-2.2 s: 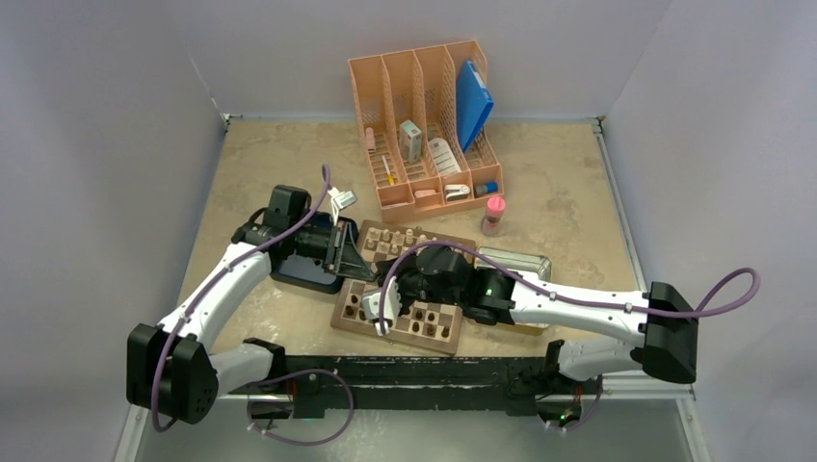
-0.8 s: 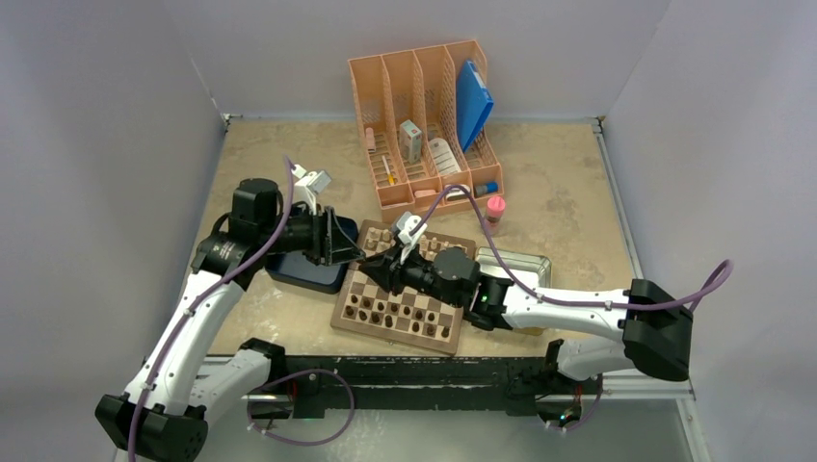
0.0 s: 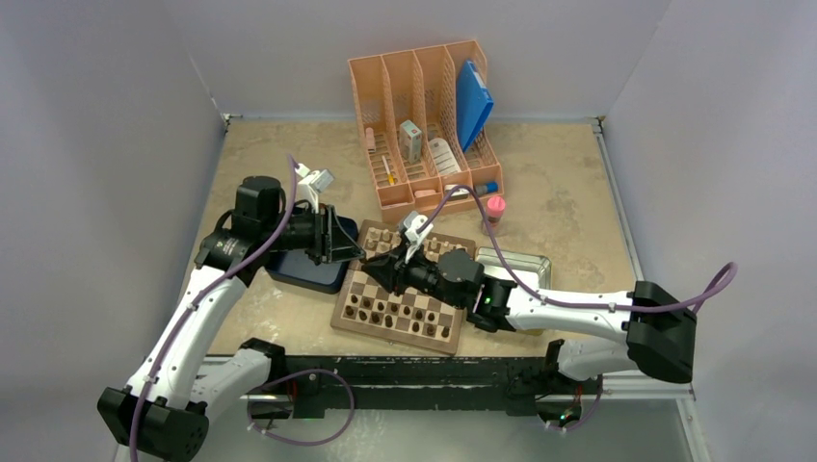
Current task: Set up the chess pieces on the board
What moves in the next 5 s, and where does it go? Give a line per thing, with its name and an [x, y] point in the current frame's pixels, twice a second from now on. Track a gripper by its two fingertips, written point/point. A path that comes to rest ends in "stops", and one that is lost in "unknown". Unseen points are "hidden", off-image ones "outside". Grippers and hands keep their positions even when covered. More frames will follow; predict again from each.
robot's left gripper: [361, 250]/[366, 252] [362, 252]/[368, 254] [367, 257]/[369, 258] [367, 256]/[369, 256] [359, 244]/[361, 245] [343, 246]/[346, 247] [343, 246]/[345, 247] [343, 247]/[345, 248] [343, 247]/[345, 248] [342, 246]/[345, 247] [335, 242]/[338, 243]
robot's right gripper: [363, 265]/[366, 261] [363, 264]/[367, 260] [364, 265]/[367, 261] [366, 267]/[371, 261] [394, 283]/[406, 275] [430, 323]/[444, 319] [439, 334]/[454, 330] [438, 333]/[451, 330] [447, 328]/[451, 327] [439, 313]/[443, 312] [410, 308]/[414, 307]

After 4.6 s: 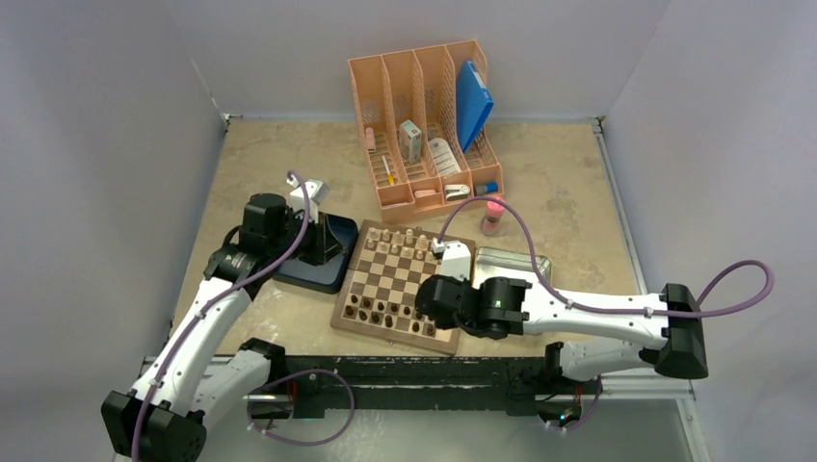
robot's right gripper: [436, 310]/[440, 309] [407, 309]/[411, 308] [403, 320]/[406, 318] [400, 324]/[404, 322] [401, 324]/[405, 322] [402, 322]/[405, 321] [402, 321]/[406, 320] [402, 319]/[406, 317] [402, 318]/[406, 316] [396, 321]/[409, 315] [389, 294]/[426, 280]

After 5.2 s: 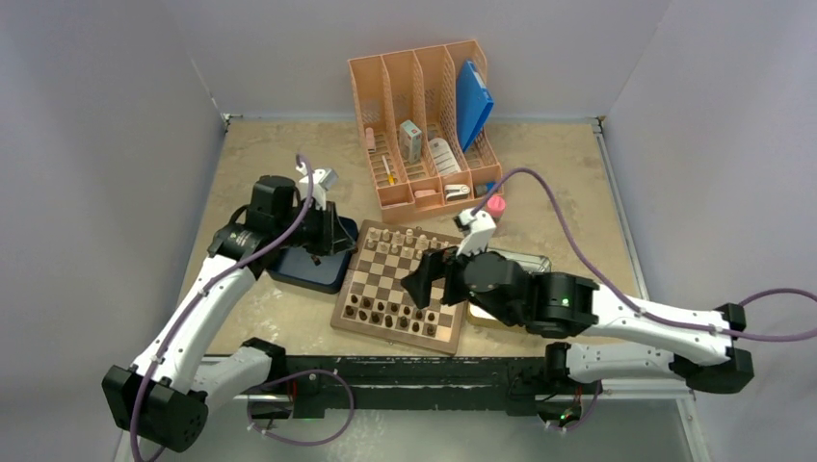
robot's left gripper: [353, 243]/[355, 244] [396, 261]/[399, 263] [444, 302]/[447, 304] [456, 322]/[459, 325] [455, 324]/[457, 326] [450, 327]/[452, 329] [449, 328]/[451, 330] [447, 331]/[450, 333] [442, 326]/[452, 335] [436, 269]/[447, 274] [352, 219]/[366, 220]
robot's right gripper: [403, 279]/[440, 267] [439, 258]/[472, 249] [494, 229]/[521, 225] [494, 229]/[520, 225] [486, 234]/[514, 229] [481, 237]/[509, 231] [480, 237]/[508, 231] [477, 238]/[506, 232] [470, 241]/[501, 234] [448, 246]/[483, 240] [404, 263]/[436, 253]

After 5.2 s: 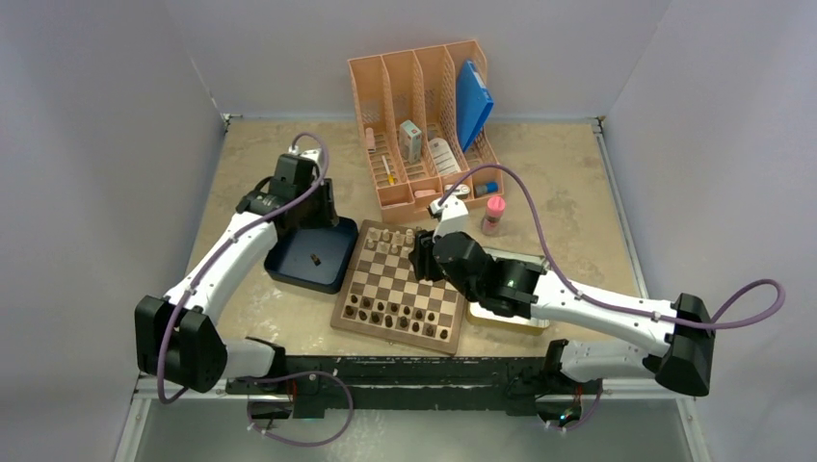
dark chess pawn: [315, 259] [315, 259] [315, 259] [315, 259] [315, 259] [316, 257] [325, 243] [343, 227] [352, 230] [361, 233] [364, 233]
robot's left gripper: [325, 221]/[337, 220] [313, 229]/[325, 228] [305, 246]/[316, 244] [311, 245]/[319, 242] [313, 262]/[320, 259] [315, 262]/[320, 260] [319, 246]/[324, 244] [348, 230]/[351, 229] [360, 234]/[363, 235] stops
robot's right gripper: [409, 255]/[426, 250] [405, 267]/[420, 260] [382, 270]/[406, 257] [362, 247]/[386, 232] [365, 249]/[390, 233] [365, 250]/[389, 237] [363, 228]/[384, 222] [368, 200]/[378, 201] [365, 210]/[374, 211] [365, 219]/[373, 220] [363, 226]/[368, 227]

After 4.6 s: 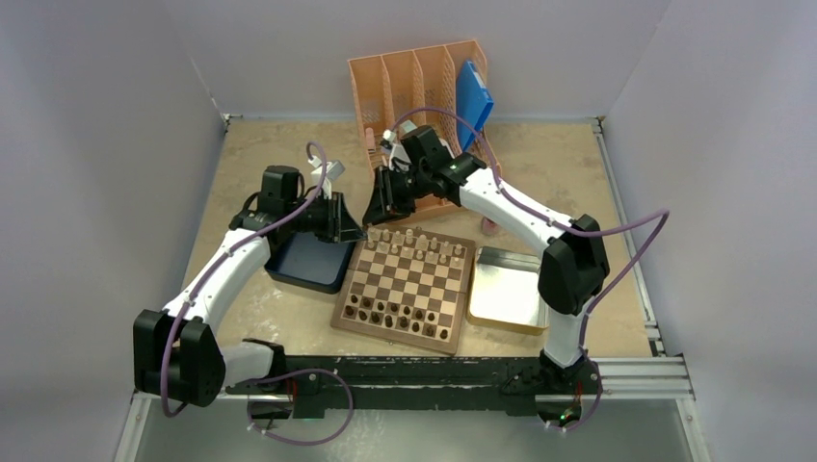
dark chess pawn: [364, 234] [364, 233] [368, 232] [384, 231] hidden hidden hidden [446, 317] stops
robot's left gripper: [364, 234]/[367, 235] [364, 234]/[367, 235] [363, 234]/[367, 235] [354, 237]/[368, 240] [342, 241]/[363, 239] [338, 251]/[362, 243] stops
robot's right gripper: [364, 222]/[371, 223] [364, 226]/[367, 227] [364, 228]/[366, 228] [394, 228]/[396, 228] [429, 251]/[432, 250] [444, 290]/[447, 290] [452, 308]/[455, 308] [447, 312]/[449, 312] stops

